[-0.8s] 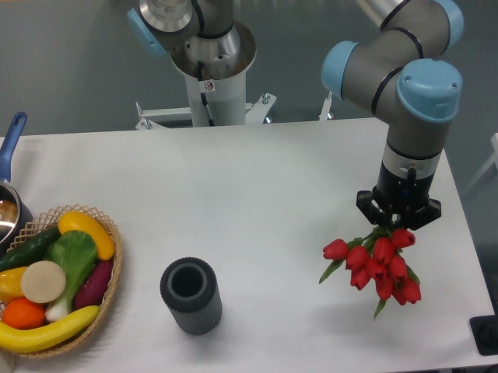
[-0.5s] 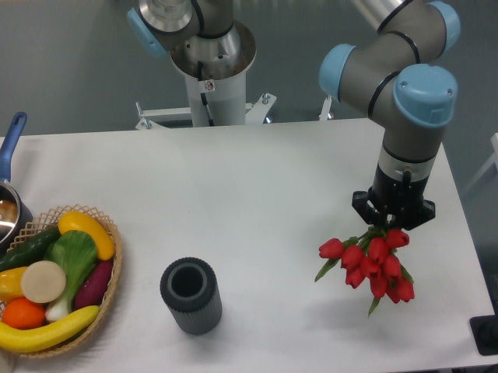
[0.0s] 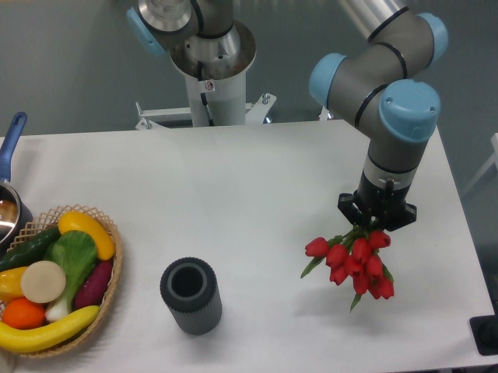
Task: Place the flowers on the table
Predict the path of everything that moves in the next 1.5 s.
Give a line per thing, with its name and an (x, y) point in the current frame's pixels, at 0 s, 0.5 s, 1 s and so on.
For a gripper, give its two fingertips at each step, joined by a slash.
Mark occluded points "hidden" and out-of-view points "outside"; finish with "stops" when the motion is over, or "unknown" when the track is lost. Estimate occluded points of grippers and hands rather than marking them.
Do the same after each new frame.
red tulip bouquet: (356, 260) (342, 262) (331, 271) (322, 276)
robot gripper: (370, 232)/(377, 233) (355, 236)/(363, 238) (344, 249)/(352, 250) (329, 246)/(367, 254)

